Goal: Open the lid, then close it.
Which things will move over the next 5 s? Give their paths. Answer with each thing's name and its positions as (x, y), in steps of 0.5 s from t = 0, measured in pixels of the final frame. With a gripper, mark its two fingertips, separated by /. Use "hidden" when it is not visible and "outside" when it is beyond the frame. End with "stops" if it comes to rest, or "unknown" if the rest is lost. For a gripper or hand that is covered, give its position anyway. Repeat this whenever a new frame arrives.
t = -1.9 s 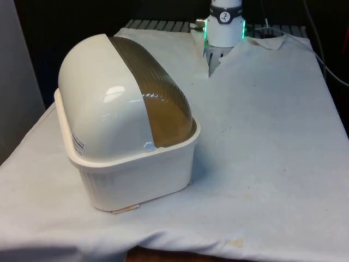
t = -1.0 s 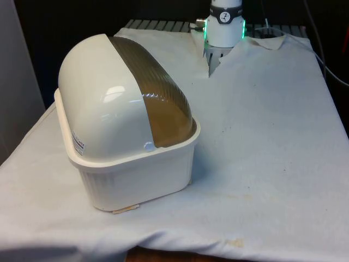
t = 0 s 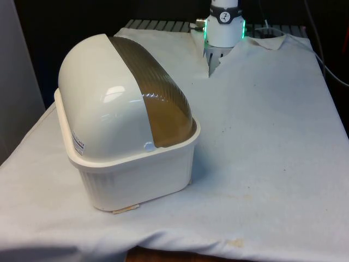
black robot gripper: (240, 5)/(243, 6) (236, 22)/(240, 23) (230, 30)/(235, 31) (224, 33)/(228, 35) (220, 35)/(225, 37) (224, 39)/(228, 41) (231, 50)/(236, 52) (227, 65)/(232, 68) (216, 75)/(220, 77) (208, 83)/(213, 86) (204, 87)/(208, 90)

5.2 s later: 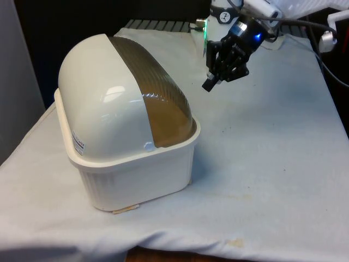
translucent brown lid: (153, 92) (153, 92) (153, 92) (153, 92) (153, 92) (153, 92) (152, 91) (149, 89) (142, 87) (133, 86) (124, 85)
black robot gripper: (203, 87)/(208, 91) (195, 86)/(199, 90) (190, 89)/(193, 93) (186, 90)/(189, 94) (182, 90)/(185, 94) (178, 90)/(182, 94) (175, 84)/(178, 89) (169, 76)/(172, 81) (159, 65)/(161, 70) (148, 57)/(150, 62) (136, 50)/(139, 55)

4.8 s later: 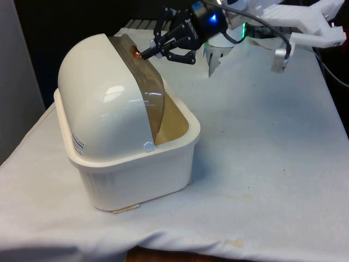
translucent brown lid: (127, 85) (121, 85) (117, 86) stops
black robot gripper: (141, 54)/(143, 58) (130, 46)/(132, 50) (136, 29)/(139, 34) (146, 29)/(149, 33) (153, 30)/(155, 34) (159, 33)/(163, 37) (161, 31)/(164, 35) (158, 28)/(161, 31) (154, 20)/(157, 24) (150, 16)/(153, 20) (142, 14)/(145, 17)

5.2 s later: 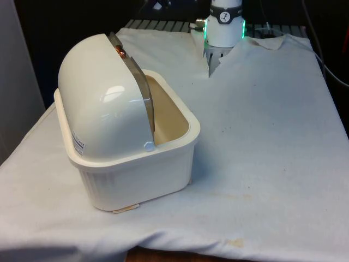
translucent brown lid: (115, 86) (115, 86) (115, 86) (115, 86) (115, 86) (118, 86) (125, 86) (132, 86) (139, 87) (148, 89) (154, 92)
black robot gripper: (139, 13)/(142, 16) (124, 19)/(128, 22) (112, 30)/(116, 33) (109, 35)/(113, 38) (110, 43)/(115, 46) (117, 51)/(121, 53) (126, 54)/(131, 57) (135, 58)/(140, 61) (145, 63)/(151, 64) (160, 68)/(165, 69) (179, 75)/(184, 75)

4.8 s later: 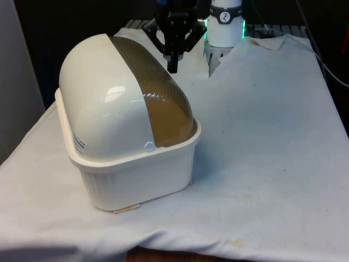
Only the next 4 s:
black robot gripper: (170, 72)/(174, 73) (194, 79)/(198, 79) (203, 80)/(208, 79) (211, 81)/(216, 80) (210, 82)/(214, 82) (204, 82)/(208, 82) (204, 78)/(207, 78) (203, 74)/(206, 74) (202, 71)/(206, 71)

